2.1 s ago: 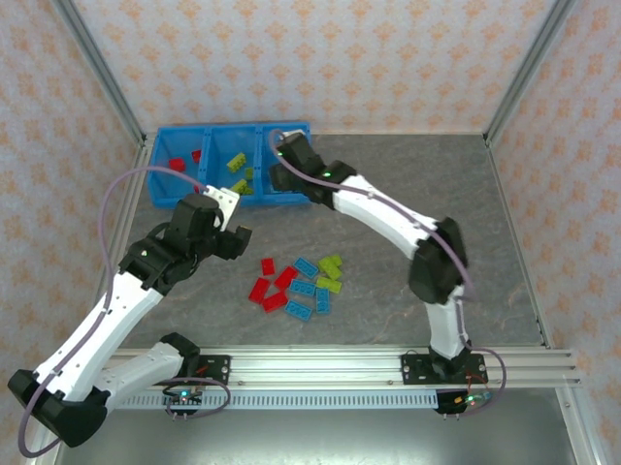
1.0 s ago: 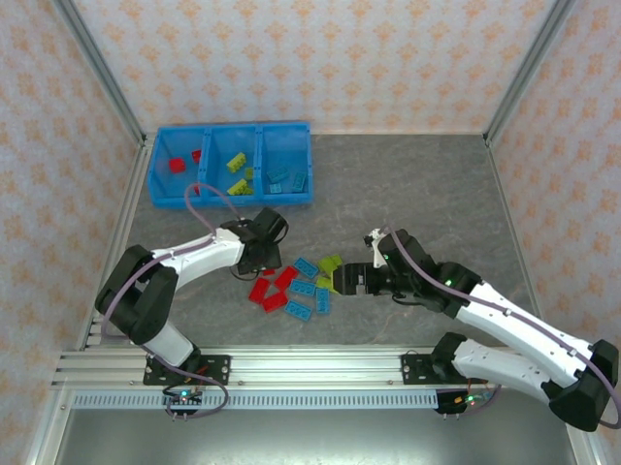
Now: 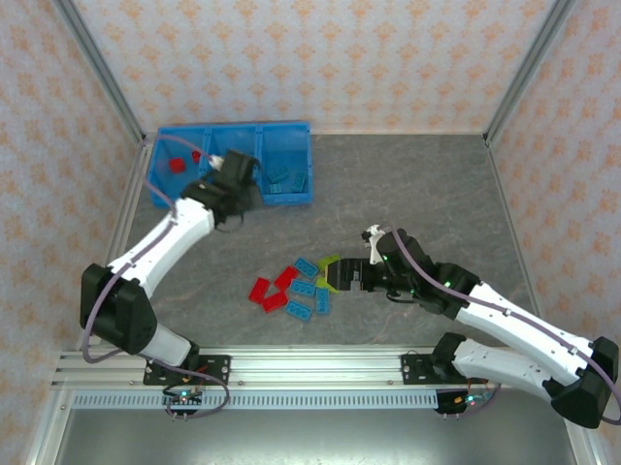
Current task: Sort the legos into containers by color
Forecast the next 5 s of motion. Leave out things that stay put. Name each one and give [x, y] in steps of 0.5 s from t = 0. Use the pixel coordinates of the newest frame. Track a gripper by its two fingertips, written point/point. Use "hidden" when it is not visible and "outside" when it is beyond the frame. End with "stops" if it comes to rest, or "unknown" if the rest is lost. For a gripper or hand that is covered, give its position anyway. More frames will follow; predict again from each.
small red lego brick: hidden [192, 171] hidden hidden [179, 178] stops
green lego brick: [330, 268] [330, 268] hidden hidden hidden [276, 197] [253, 172] [236, 166] [235, 174] stops
robot's left gripper: [242, 198]/[252, 195] [187, 155]/[197, 148] [190, 157]/[205, 144] [248, 196]/[269, 201] [259, 237]/[275, 249] [237, 226]/[260, 240] [181, 214]/[215, 219] [178, 212]/[212, 216] [211, 228]/[240, 231] [246, 281]/[270, 284] [253, 283]/[270, 285]
robot's right gripper: [329, 272]/[357, 271] [335, 266]/[364, 267] [346, 256]/[380, 260] [324, 268]/[351, 266] [326, 270]/[338, 269] [313, 246]/[322, 244] [240, 171]/[249, 170] [237, 170]/[255, 165] [316, 225]/[341, 217] [344, 271]/[375, 266] [342, 269]/[374, 266]

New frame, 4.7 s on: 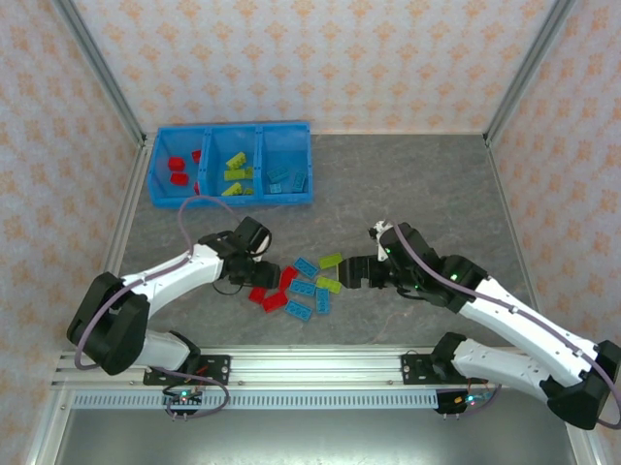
red lego brick: [259, 290] [259, 290] [252, 275] hidden [183, 173] hidden [194, 179] stops
blue lego brick: [306, 267] [306, 267] [306, 267] [306, 267] [306, 267] [306, 267] [306, 267] hidden [301, 232] hidden hidden
red lego brick: [285, 278] [285, 278] [285, 278] [285, 278] [285, 278] [285, 278] [285, 278] [275, 281] [261, 284] stops
robot's left gripper: [252, 278]/[274, 281] [253, 287]/[267, 289] [242, 244]/[252, 244] [183, 151]/[192, 147] [176, 155]/[191, 148] [253, 185]/[268, 186] [251, 230]/[265, 241] [246, 232]/[262, 245] [241, 231]/[265, 251] [233, 228]/[264, 253] [226, 225]/[259, 248]
robot's right gripper: [343, 269]/[374, 266] [341, 267]/[373, 265] [333, 266]/[362, 264] [335, 267]/[363, 267] [344, 271]/[371, 273] [321, 267]/[350, 266] [304, 269]/[321, 261] [301, 274]/[314, 266] [306, 262]/[312, 259] [287, 169]/[294, 168] [281, 171]/[298, 165]

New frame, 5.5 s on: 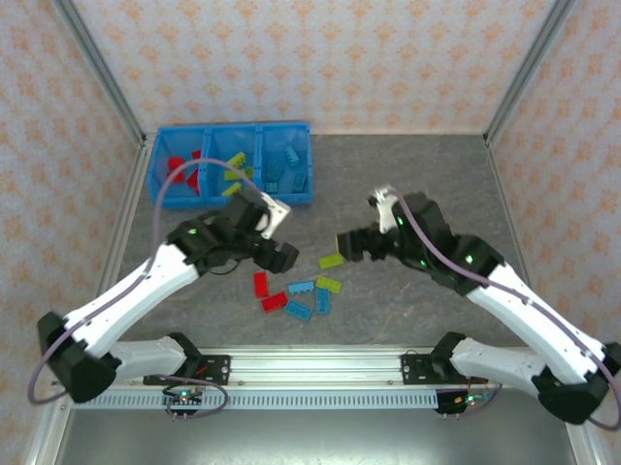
blue lego brick: [301, 287] [301, 287] [298, 287] hidden hidden [295, 167] [296, 167] [296, 167] [296, 167] [296, 167] hidden
green lego brick: [331, 261] [331, 261] [331, 261] [331, 261] [331, 261] [331, 261] hidden hidden hidden [289, 210] [263, 195]
robot's left gripper: [264, 234]/[292, 253] [294, 274]/[313, 290] [293, 280]/[305, 291] [299, 257]/[307, 263] [280, 150]/[293, 152] [274, 161]/[297, 168] [261, 234]/[286, 265] [259, 249]/[280, 279] [257, 246]/[279, 276] [236, 233]/[265, 259] [183, 218]/[224, 229]
robot's right gripper: [340, 236]/[372, 225] [356, 276]/[388, 270] [354, 276]/[385, 272] [345, 270]/[375, 268] [350, 260]/[379, 263] [352, 258]/[385, 263] [321, 264]/[355, 257] [319, 270]/[348, 261] [319, 266]/[337, 260] [298, 232]/[316, 228] [243, 168]/[261, 163]

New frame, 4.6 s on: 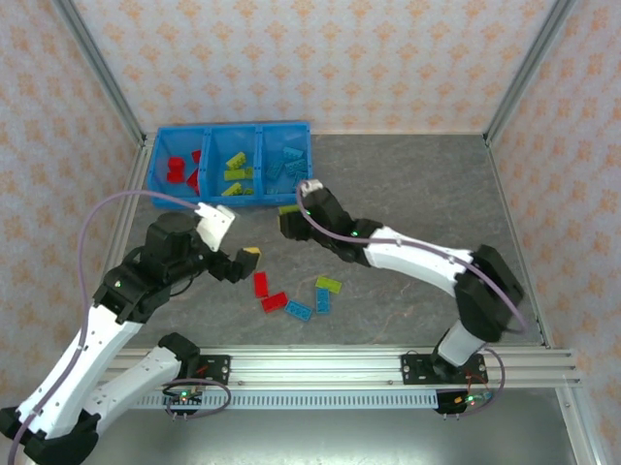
red lego brick: [260, 284] [260, 284] [260, 284] [260, 284] [260, 284] [258, 282] [203, 181] [180, 162] hidden [191, 162] [191, 162]
green lego brick: [289, 210] [257, 191] [224, 172] stops
robot's left gripper: [223, 227]/[256, 249] [183, 218]/[224, 228] [186, 218]/[226, 226] [216, 231]/[252, 235] [246, 278]/[273, 279] [254, 278]/[264, 277] [195, 179]/[204, 174] [166, 154]/[180, 143] [196, 171]/[213, 157] [261, 216]/[288, 227] [252, 237]/[277, 262]
robot's right gripper: [285, 219]/[303, 215] [238, 162]/[259, 156] [245, 172]/[273, 161] [312, 246]/[341, 232] [352, 284]/[383, 280] [349, 278]/[381, 277] [350, 263]/[382, 267] [359, 261]/[390, 268] [354, 261]/[387, 267] [327, 269]/[361, 273] [316, 276]/[347, 284]

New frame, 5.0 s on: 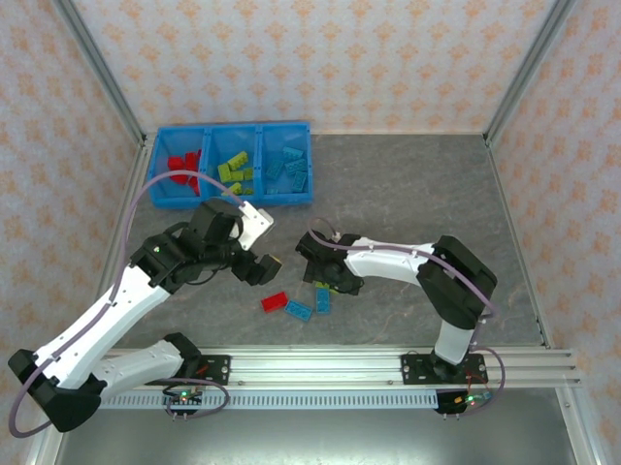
green lego brick: [329, 285] [329, 285] hidden hidden hidden [237, 155] stops
robot's left gripper: [252, 237]/[277, 262] [247, 238]/[273, 264] [232, 230]/[261, 254] [198, 218]/[235, 232] [194, 217]/[232, 229] [229, 225]/[260, 246] [254, 236]/[277, 260] [256, 239]/[280, 265] [236, 229]/[266, 255] [214, 220]/[250, 241] [213, 220]/[249, 240]
robot's right gripper: [316, 276]/[347, 284] [324, 278]/[345, 285] [315, 238]/[337, 245] [254, 161]/[275, 163] [229, 159]/[260, 156] [301, 207]/[335, 203] [312, 294]/[343, 290] [317, 291]/[328, 290] [311, 218]/[321, 218] [271, 153]/[292, 149] [291, 185]/[322, 177]

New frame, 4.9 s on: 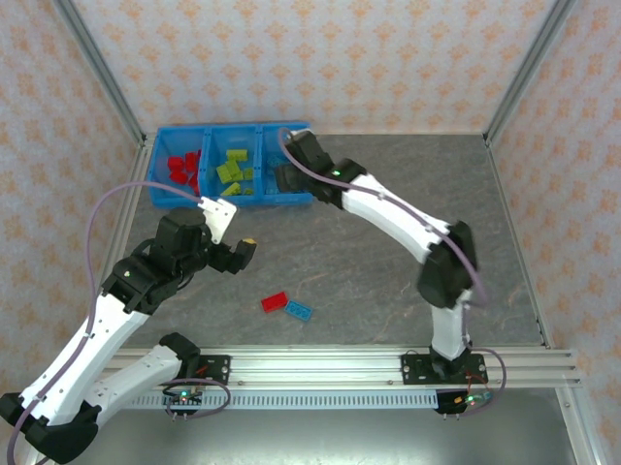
blue lego brick: [298, 310] [298, 310] hidden [299, 314] hidden hidden [287, 182] [283, 186] stops
robot's left gripper: [213, 220]/[249, 240] [216, 221]/[252, 242] [225, 224]/[258, 246] [227, 225]/[259, 247] [251, 236]/[276, 262] [231, 228]/[263, 249] [224, 226]/[258, 245] [246, 232]/[278, 252] [265, 285]/[291, 300] [276, 298]/[289, 305] [276, 302]/[284, 306]
robot's right gripper: [283, 174]/[312, 167] [304, 275]/[331, 259] [284, 316]/[301, 300] [299, 308]/[305, 302] [305, 239]/[313, 237] [272, 170]/[280, 169] [271, 155]/[291, 152] [320, 197]/[349, 190] [347, 271]/[376, 266] [341, 266]/[370, 263] [340, 270]/[368, 266]

